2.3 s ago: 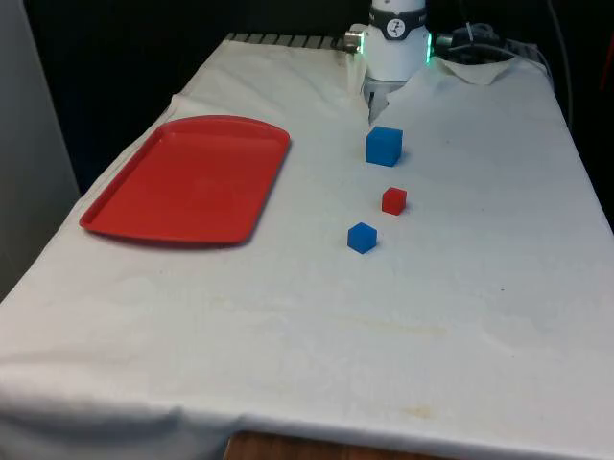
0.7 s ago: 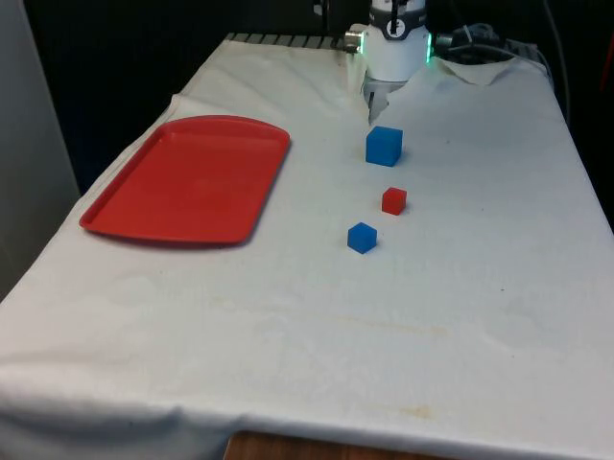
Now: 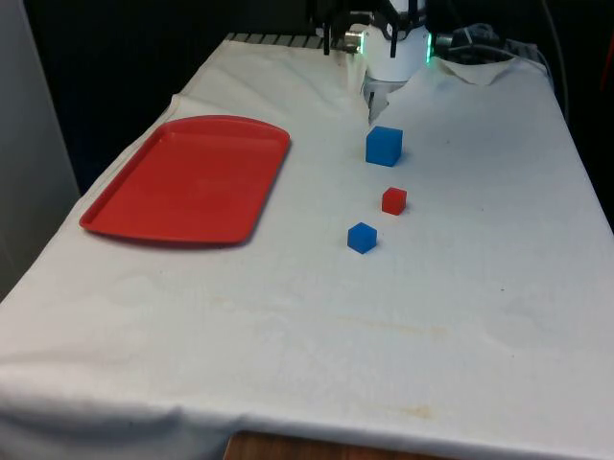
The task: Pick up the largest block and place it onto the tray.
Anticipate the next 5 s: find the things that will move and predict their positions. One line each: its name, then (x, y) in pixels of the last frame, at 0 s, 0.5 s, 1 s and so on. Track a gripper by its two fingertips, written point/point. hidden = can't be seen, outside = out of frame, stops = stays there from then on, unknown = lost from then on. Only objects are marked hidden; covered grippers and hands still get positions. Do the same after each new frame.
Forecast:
black two-finger gripper: (326, 55)/(392, 57) (332, 59)/(397, 61) (340, 57)/(404, 60) (353, 71)/(414, 77) (358, 85)/(417, 93) (362, 98)/(419, 109) (358, 112)/(413, 122) (356, 124)/(409, 134) (357, 130)/(410, 140) (358, 135)/(410, 146) (364, 141)/(402, 150)

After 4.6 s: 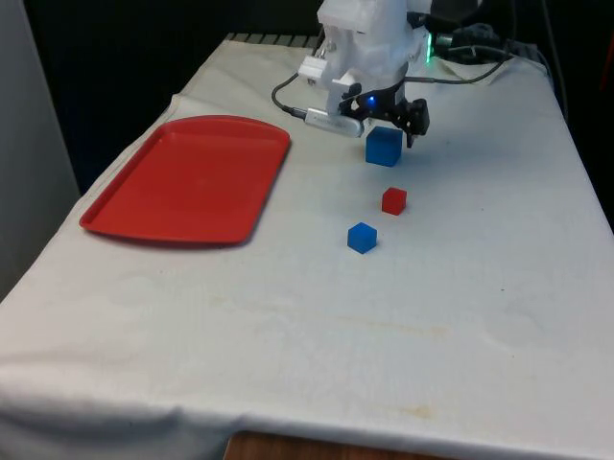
large blue block: (384, 146) (382, 146) (383, 143) (386, 129) (384, 117) (375, 108) (350, 105) (316, 105) (281, 108) (244, 115) (216, 127)
black two-finger gripper: (358, 136)/(410, 148) (365, 142)/(400, 151) (368, 141)/(400, 149) (371, 125)/(404, 133) (369, 112)/(404, 120) (359, 104)/(395, 111) (334, 101)/(370, 109) (301, 101)/(336, 110) (267, 103)/(300, 114) (231, 110)/(263, 122) (203, 121)/(235, 133)

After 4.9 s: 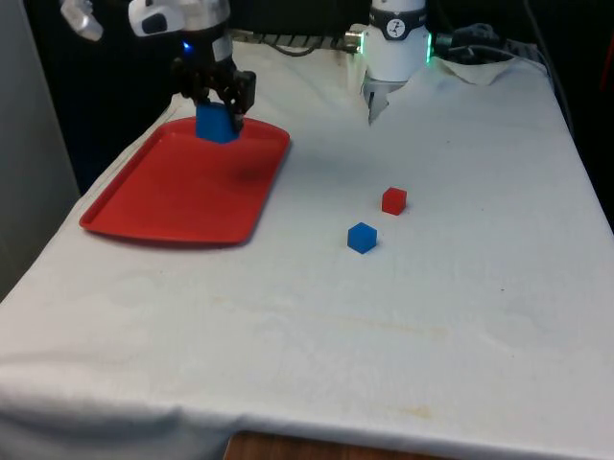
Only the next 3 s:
large blue block: (218, 123) (207, 142) (196, 161) (197, 169) stops
black two-finger gripper: (205, 117)/(237, 129) (195, 136)/(225, 148) (184, 154)/(213, 167) (185, 163)/(214, 175) (178, 160)/(220, 173) (172, 146)/(218, 159) (168, 132)/(215, 145)

